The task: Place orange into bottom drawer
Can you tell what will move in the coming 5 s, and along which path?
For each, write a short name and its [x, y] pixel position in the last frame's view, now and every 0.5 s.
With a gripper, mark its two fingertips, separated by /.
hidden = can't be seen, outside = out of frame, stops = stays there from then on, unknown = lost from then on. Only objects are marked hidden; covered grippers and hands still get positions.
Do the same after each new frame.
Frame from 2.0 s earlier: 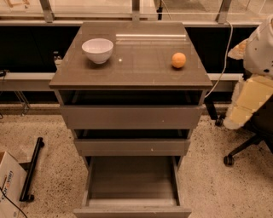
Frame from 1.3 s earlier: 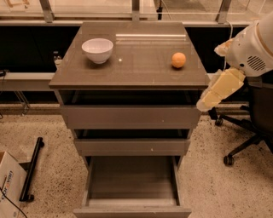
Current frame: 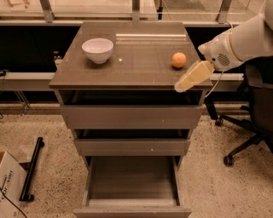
orange: [179, 60] [179, 60] [179, 60] [179, 60] [179, 60] [178, 60] [176, 56] [172, 63] [165, 95] [158, 126] [154, 138]
robot gripper: [178, 89]/[199, 48] [172, 80]/[195, 48] [169, 75]/[192, 49] [166, 72]/[188, 49] [167, 70]/[183, 52] [170, 67]/[179, 55] [169, 64]/[176, 53] [165, 73]/[173, 59] [159, 104]/[166, 91] [152, 136]/[159, 122] [148, 148]/[155, 134]

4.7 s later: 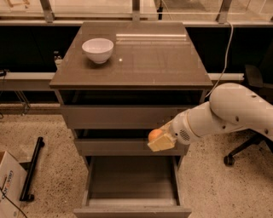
orange: [156, 137] [153, 139] [153, 144] [156, 151] [159, 158] [161, 162] [157, 165] [152, 172] [149, 175] [145, 174] [142, 177]
robot gripper: [150, 146]/[157, 132] [147, 149]/[153, 135] [147, 154]/[154, 140] [150, 159]/[156, 147] [153, 165]/[159, 154] [155, 169]/[161, 158] [151, 171]/[157, 161] [147, 178]/[152, 168] [144, 181]/[149, 170] [140, 180]/[145, 170] [136, 182]/[142, 173]

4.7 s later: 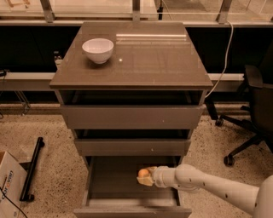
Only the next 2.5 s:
orange: [144, 174] [142, 178] [144, 182] [146, 185] [147, 187] [147, 189]
robot gripper: [138, 180]/[144, 170] [137, 183]/[142, 174] [139, 186]/[144, 178] [140, 189]/[145, 182] [139, 191]/[147, 182] [138, 192]/[148, 182]

